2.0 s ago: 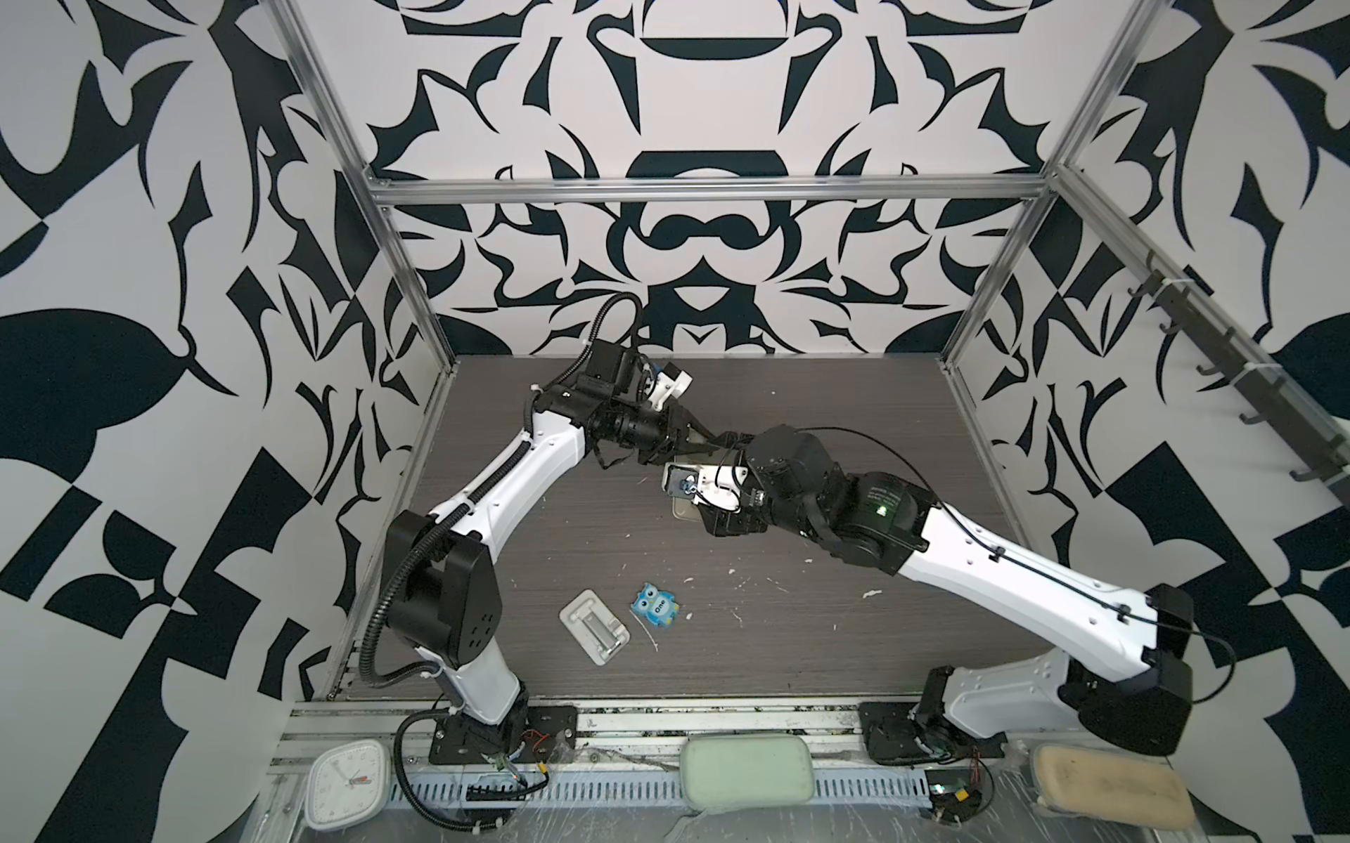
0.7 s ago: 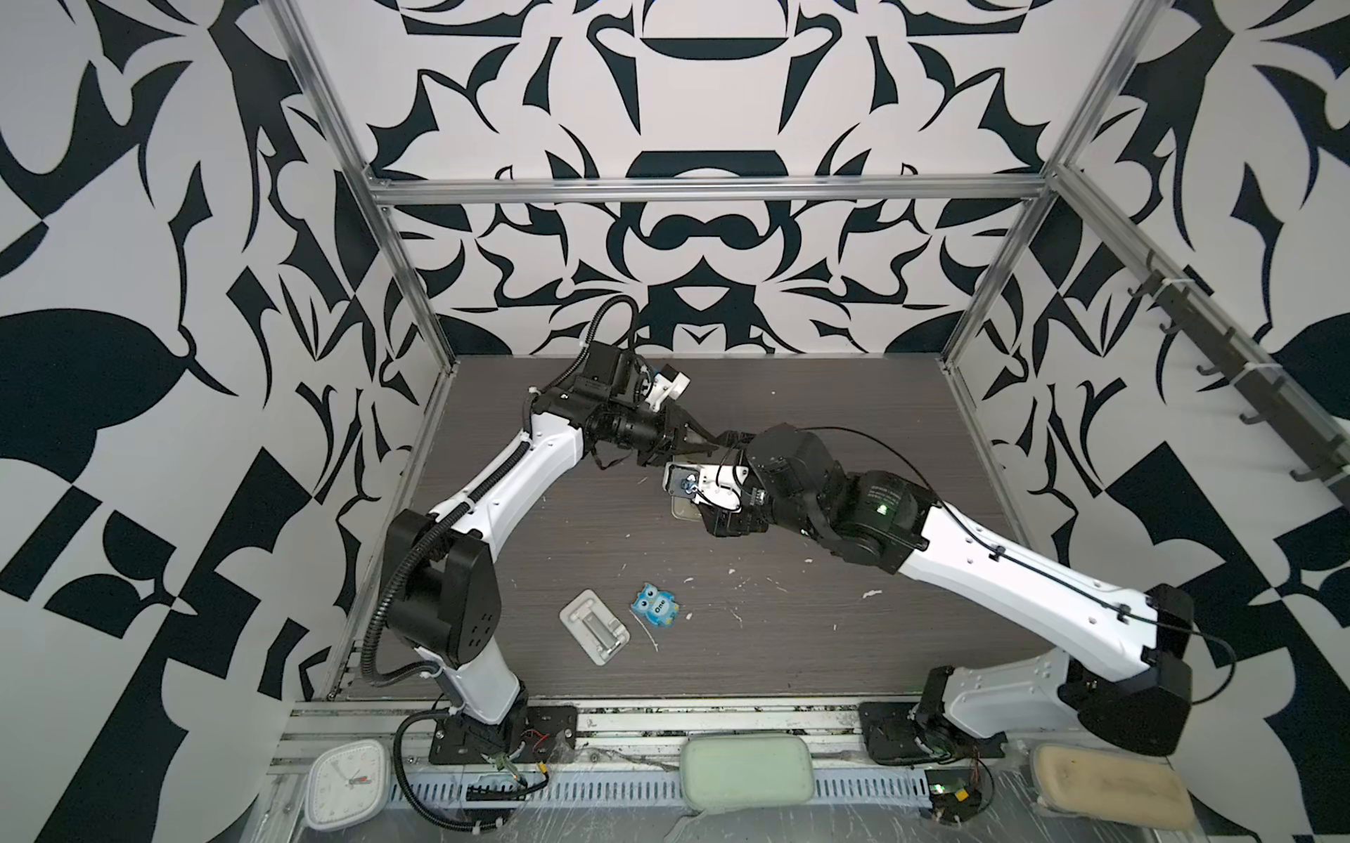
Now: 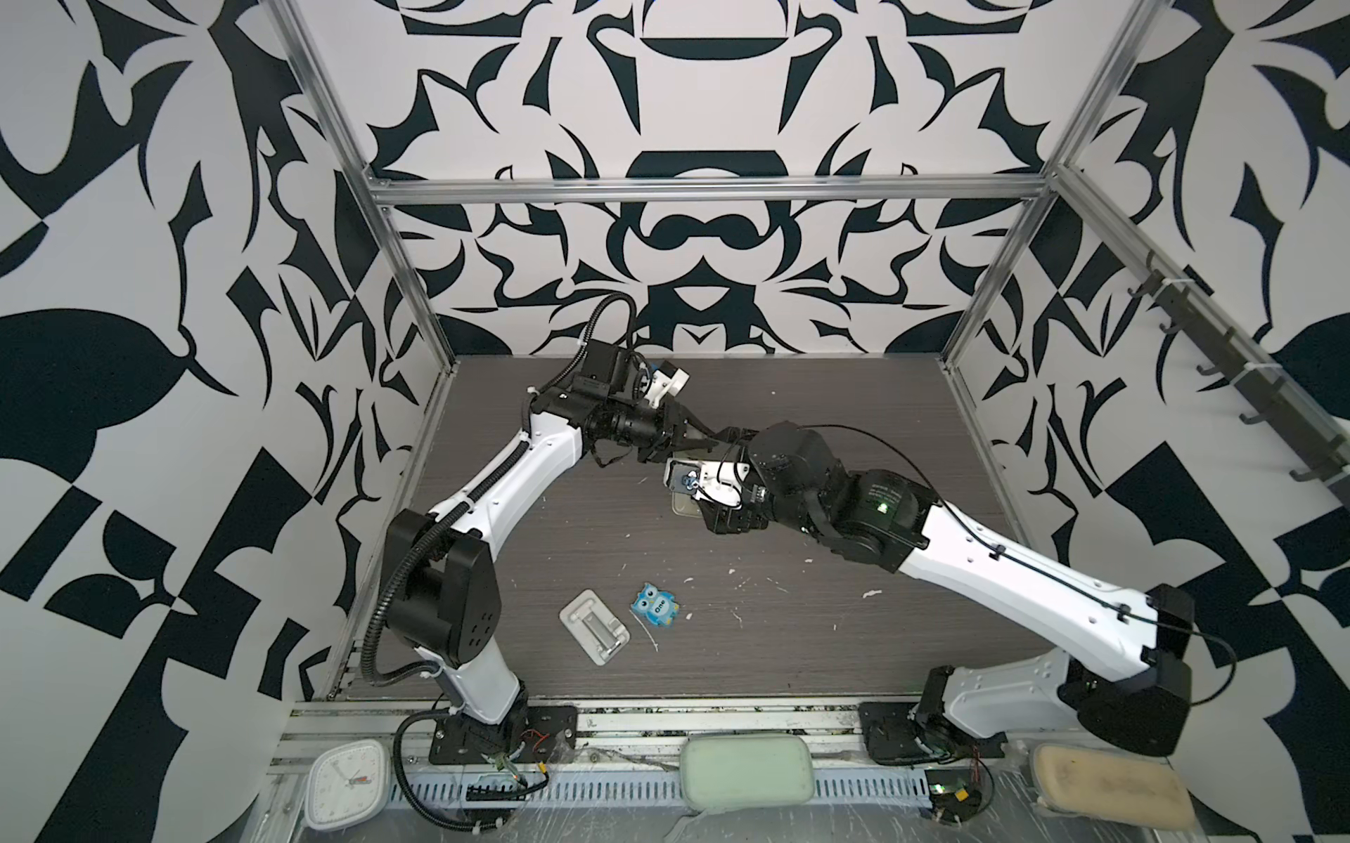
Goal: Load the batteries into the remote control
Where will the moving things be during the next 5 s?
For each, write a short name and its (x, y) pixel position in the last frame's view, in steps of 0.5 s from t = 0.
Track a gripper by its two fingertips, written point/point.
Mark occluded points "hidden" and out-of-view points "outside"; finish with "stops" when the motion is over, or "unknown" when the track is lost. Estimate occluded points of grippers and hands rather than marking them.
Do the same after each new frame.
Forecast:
beige remote control: (686, 481) (686, 478) (678, 479) (670, 480) (661, 490) (655, 503) (667, 513) (688, 519) (705, 525) stops
black and copper battery: hidden hidden hidden (669, 481) (663, 490) (658, 503) (671, 513) (692, 521) (710, 527) stops
robot's left gripper: (713, 448)/(719, 442) (715, 445)/(720, 439) (716, 440)/(721, 434) (696, 444)/(701, 437) (675, 459)/(681, 452) (664, 471)/(670, 464) (687, 487)/(694, 482) (720, 484)/(726, 480) stops
robot's right gripper: (700, 496)/(712, 438) (700, 495)/(712, 436) (701, 497)/(712, 439) (700, 498)/(717, 441) (720, 485)/(752, 434) (799, 451)/(847, 430) (822, 494)/(864, 490) (819, 518)/(853, 516) (817, 528)/(846, 525) (816, 533)/(843, 531) (816, 536)/(839, 534)

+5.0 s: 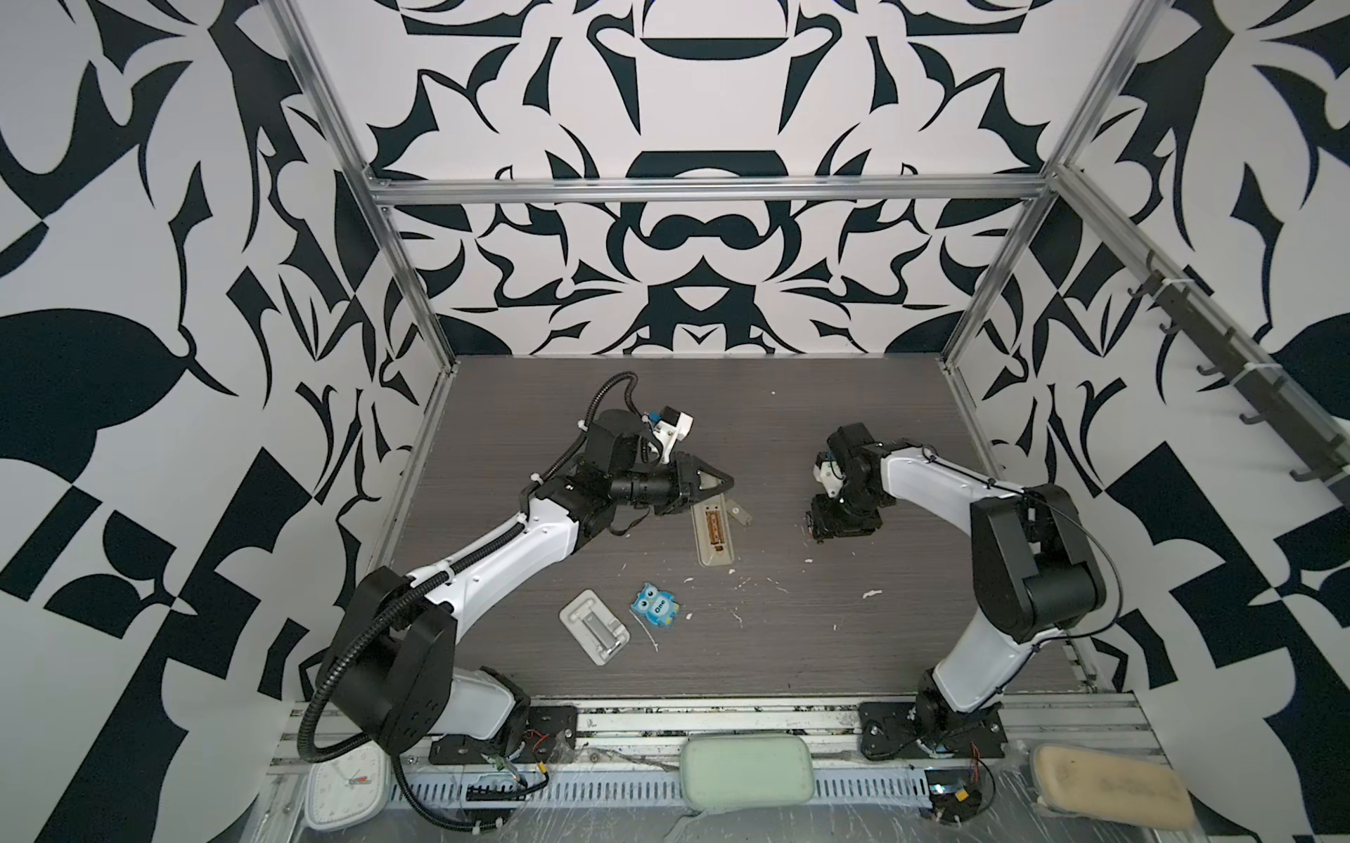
beige remote control: (713, 529) (713, 529) (713, 529) (713, 529) (713, 529) (711, 527) (709, 525) (709, 523) (711, 508) (711, 498) (711, 493)
black and copper battery: (717, 531) (717, 531) (717, 531) (717, 531) (717, 531) (715, 528) (713, 525) (713, 523) (715, 508) (715, 498) (715, 493)
black and copper battery: (816, 533) (816, 533) (821, 533) (825, 533) (829, 533) (829, 534) (829, 535) hidden (774, 485) (731, 482) (718, 488)
robot's left gripper: (728, 488)/(734, 483) (727, 487)/(733, 482) (727, 487)/(733, 482) (727, 487)/(733, 483) (727, 487)/(733, 483) (727, 480)/(733, 476) (725, 483)/(732, 479) (724, 482)/(731, 479) (718, 466)/(726, 462) (718, 457)/(725, 452) (716, 449)/(722, 444)
robot's right gripper: (816, 536)/(839, 534) (814, 530)/(836, 528) (817, 530)/(837, 528) (821, 524)/(835, 522) (822, 524)/(832, 522) (824, 524)/(829, 523) (825, 525)/(829, 524) (839, 491)/(844, 491) (772, 461)/(777, 459) (721, 462)/(725, 460) (711, 469)/(715, 467)

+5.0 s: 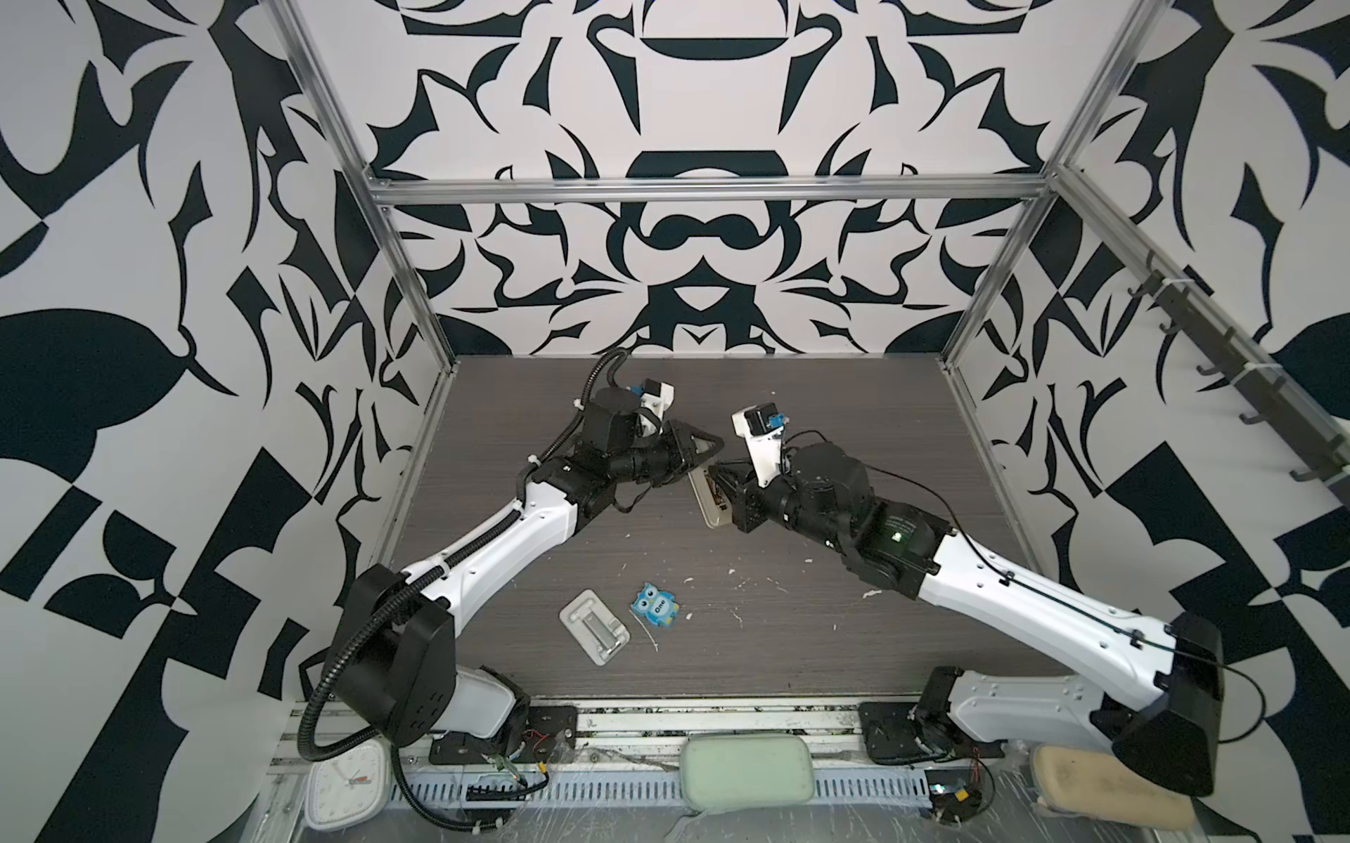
beige remote control: (711, 493) (711, 493) (711, 493) (707, 499) (705, 499) (705, 498) (705, 499) (702, 510) (696, 525) stops
black and copper battery: (715, 493) (715, 491) (717, 493) (713, 499) hidden hidden (711, 499) (709, 510) (702, 525) stops
black and copper battery: (717, 489) (715, 487) (713, 489) (707, 495) (705, 495) (705, 495) (703, 497) (702, 506) (696, 521) stops
robot's left gripper: (716, 449)/(723, 443) (718, 449)/(724, 444) (717, 449)/(724, 443) (714, 455)/(720, 449) (712, 457)/(719, 452) (714, 454)/(721, 449) (715, 455)/(722, 451) (717, 466)/(723, 461) (720, 483)/(726, 480) stops
robot's right gripper: (710, 469)/(714, 467) (713, 465)/(717, 463) (712, 467)/(716, 465) (707, 479)/(712, 476) (704, 481)/(711, 477) (704, 485)/(718, 477) (703, 490)/(731, 472) (707, 475)/(728, 444) (717, 517)/(725, 482) (710, 517)/(715, 489) (706, 520)/(708, 500)

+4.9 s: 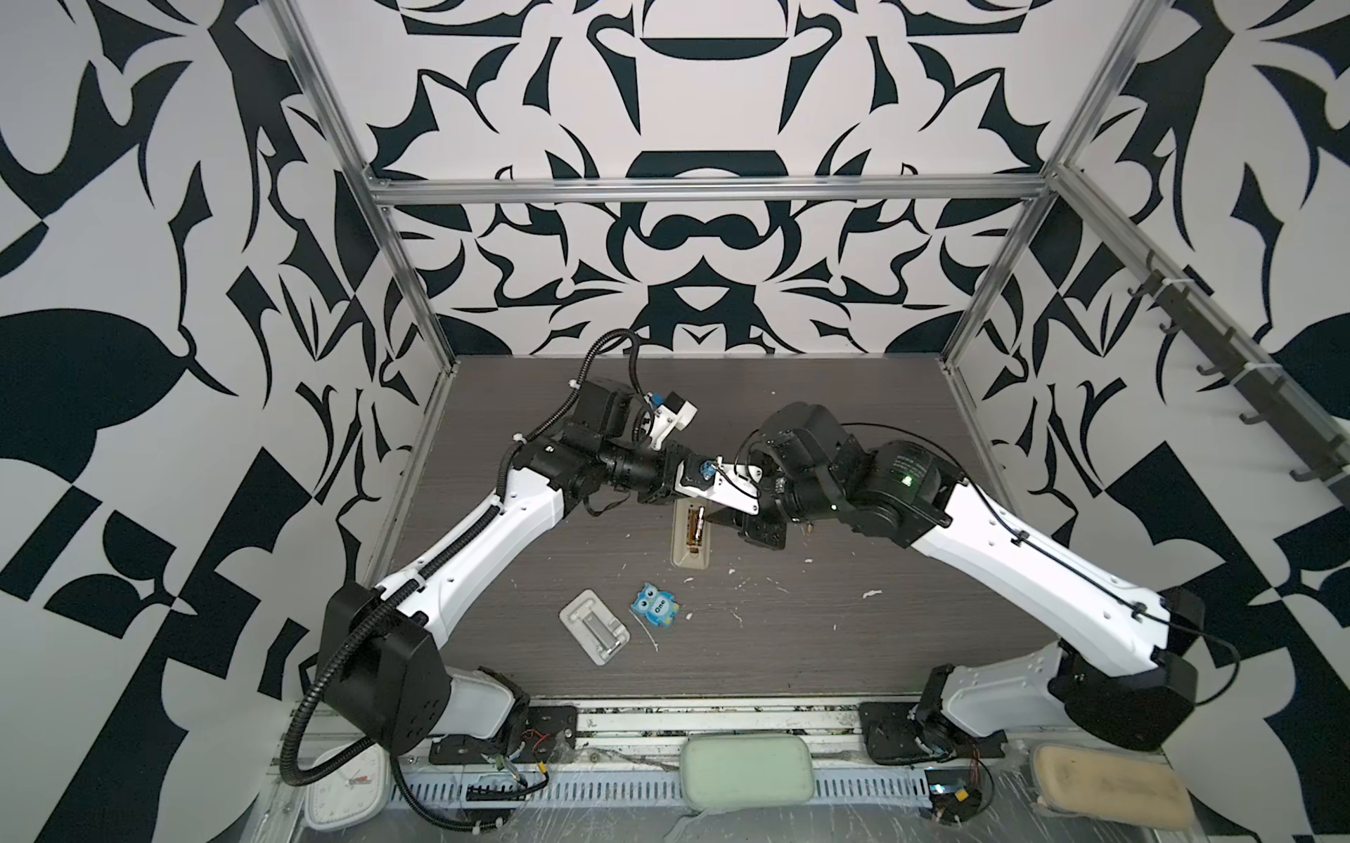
robot's right gripper: (707, 520)/(710, 498) (703, 521)/(704, 505) (704, 524)/(705, 511) (707, 531)/(708, 511) (708, 527)/(709, 500) (703, 521)/(705, 500) (698, 522)/(699, 506) (699, 520)/(699, 509) (697, 520)/(697, 512) (695, 521)/(695, 516) (690, 528)/(690, 525)

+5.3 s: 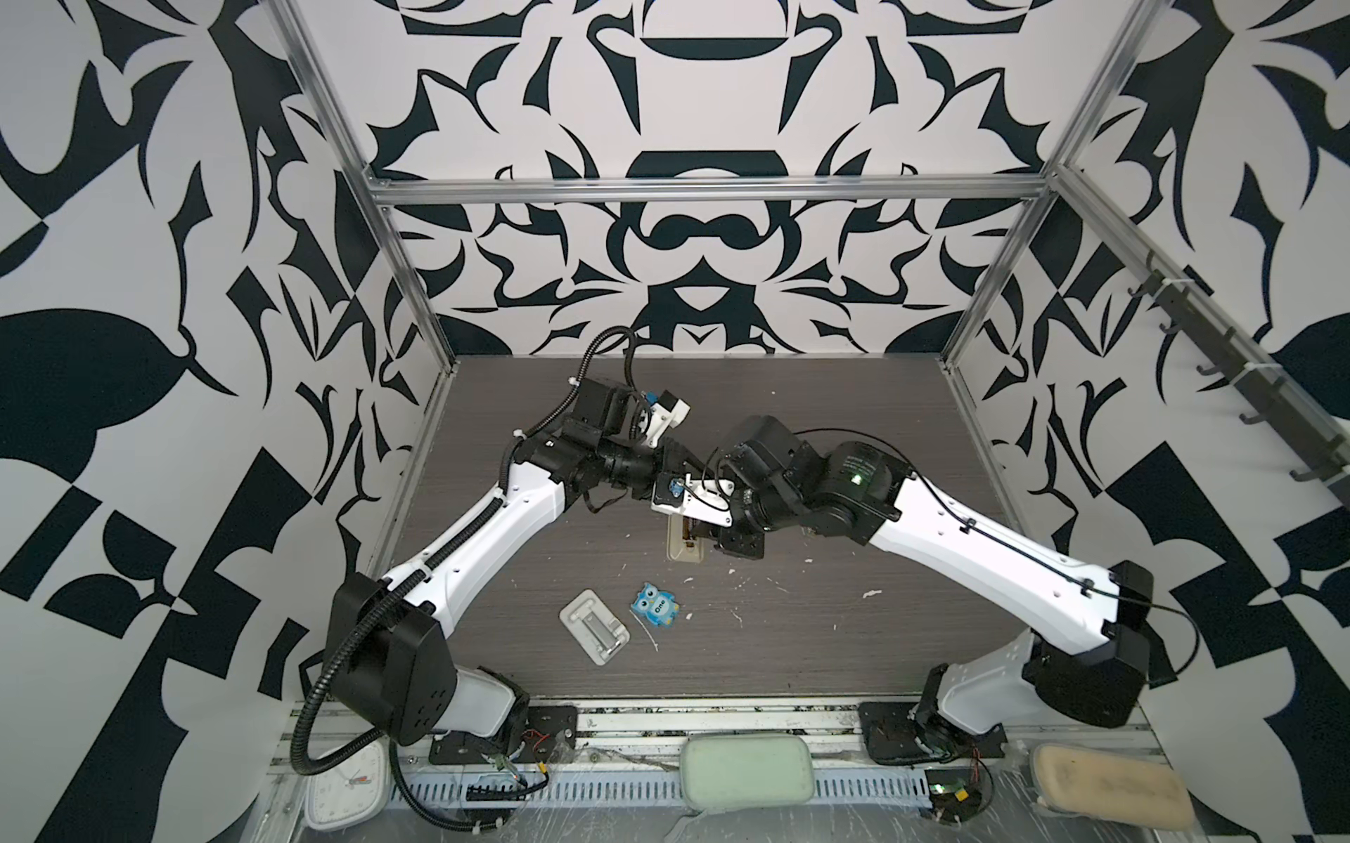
beige remote control: (683, 527) (679, 531) (652, 542) stops
black and copper battery: (690, 527) (686, 531) (658, 542) stops
black and copper battery: (683, 527) (679, 531) (652, 542) stops
black and copper battery: hidden (810, 521) (810, 521) (810, 521) (810, 521) (809, 521) (808, 521) hidden hidden (768, 582) (768, 584)
robot's left gripper: (710, 485)/(717, 482) (701, 491)/(707, 488) (669, 500)/(675, 496) stops
robot's right gripper: (693, 533)/(695, 515) (720, 513)/(730, 478) (743, 504)/(764, 477) (790, 502)/(823, 489) (800, 529)/(831, 522) (797, 519)/(816, 516) (800, 521)/(805, 520) (773, 555)/(776, 552) (761, 576)/(764, 572) stops

